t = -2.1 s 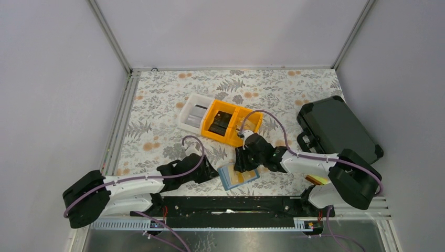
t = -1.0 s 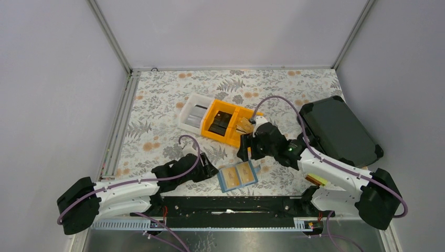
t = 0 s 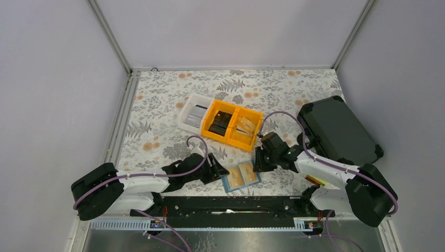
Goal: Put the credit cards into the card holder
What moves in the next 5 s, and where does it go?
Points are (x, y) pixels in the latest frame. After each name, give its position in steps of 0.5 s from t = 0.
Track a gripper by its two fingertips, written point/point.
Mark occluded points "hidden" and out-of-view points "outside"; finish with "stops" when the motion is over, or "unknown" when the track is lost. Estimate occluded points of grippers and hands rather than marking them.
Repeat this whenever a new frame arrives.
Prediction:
blue card holder: (241, 176) (241, 175) (242, 174) (244, 172) (241, 174) (236, 177) (231, 179) (231, 177) stops
robot's left gripper: (221, 176)/(228, 172) (222, 172)/(229, 169) (225, 168)/(231, 165) (234, 162)/(240, 160) (223, 165)/(233, 162) (216, 170)/(225, 167) (213, 170)/(220, 167) (196, 167)/(206, 161) (200, 167)/(211, 162) (206, 168)/(218, 163) (213, 171)/(225, 167)
robot's right gripper: (254, 170)/(257, 170) (252, 172)/(252, 172) (250, 168)/(253, 167) (256, 158)/(266, 158) (262, 166)/(263, 166) (247, 161)/(247, 161) (226, 170)/(226, 170) (215, 179)/(221, 177) (230, 155)/(239, 153) (239, 172)/(245, 172) (232, 173)/(238, 173)

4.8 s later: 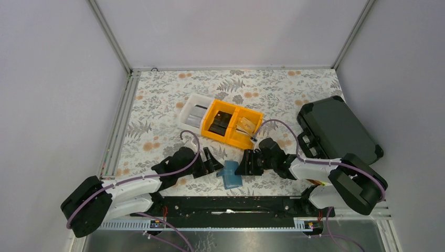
blue card holder: (232, 175) (229, 176) (227, 174) (231, 155) (233, 140) hidden hidden (223, 139) stops
robot's left gripper: (211, 171)/(223, 166) (218, 172)/(222, 171) (218, 170)/(227, 168) (209, 145)/(227, 147) (217, 145)/(238, 150) (226, 145)/(229, 146) (221, 146)/(224, 146) (218, 141)/(219, 141) stops
robot's right gripper: (235, 173)/(242, 173) (230, 173)/(235, 173) (230, 172)/(230, 172) (233, 138)/(233, 138) (233, 140)/(233, 140) (228, 138)/(231, 139) (238, 120)/(255, 123) (236, 140)/(244, 136) (237, 146)/(239, 146) stops

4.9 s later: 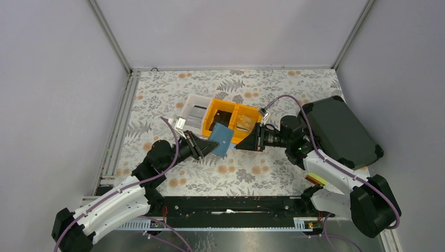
robot's right gripper: (236, 146)/(236, 146) (236, 147)/(236, 147) (236, 147)/(236, 147) (226, 143)/(226, 143) (222, 143)/(222, 143) stops

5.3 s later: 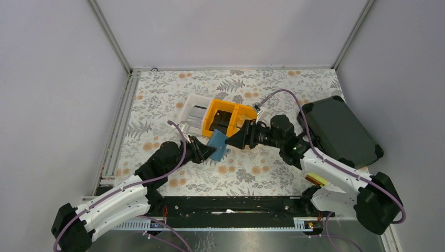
blue card holder: (218, 145) (220, 147) (223, 149) (225, 152) (221, 147) (216, 140) stops
robot's left gripper: (214, 148)/(216, 148) (217, 148)/(219, 149) (217, 151)/(225, 155) (223, 153)/(228, 157) (220, 153)/(222, 154) (213, 141)/(214, 142) (214, 141)/(216, 142) (214, 141)/(215, 142) (213, 142)/(215, 143) stops
robot's right gripper: (225, 141)/(232, 139) (223, 143)/(228, 141) (224, 141)/(224, 141) (229, 145)/(229, 145) (229, 142)/(233, 137) (235, 140)/(238, 137) (231, 141)/(233, 140) (230, 141)/(230, 141) (224, 144)/(224, 144) stops

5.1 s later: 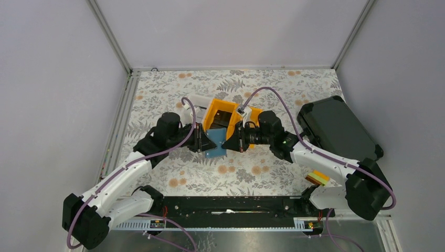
blue card holder: (216, 143) (216, 144) (216, 145) (217, 147) (218, 148) (222, 152) (221, 150) (221, 149) (217, 141) (215, 138) (215, 138)
robot's left gripper: (215, 145)/(217, 146) (216, 146)/(217, 147) (217, 148)/(219, 148) (218, 149)/(220, 150) (218, 149)/(220, 150) (223, 153)/(224, 155) (222, 152)/(226, 158) (223, 152)/(223, 153) (217, 139)/(219, 140) (215, 141)/(217, 142) (214, 142)/(216, 142)
robot's right gripper: (221, 146)/(221, 146) (221, 147)/(221, 147) (219, 148)/(219, 148) (220, 148)/(220, 148) (223, 147)/(227, 140) (225, 145)/(226, 140) (222, 145)/(222, 145) (224, 143)/(224, 143) (231, 134)/(238, 129) (229, 138)/(235, 136) (229, 139)/(231, 138)

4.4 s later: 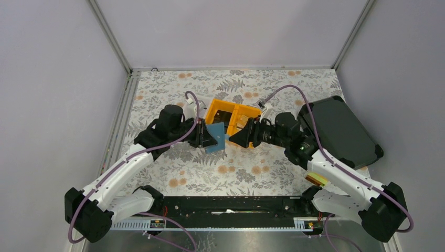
robot's right gripper: (230, 138)/(236, 135) (229, 139)/(232, 138) (229, 139)/(229, 139) (221, 142)/(221, 142) (220, 142)/(220, 142) (220, 141)/(220, 141) (220, 139)/(220, 139) (220, 140)/(220, 140) (219, 140)/(219, 140) stops

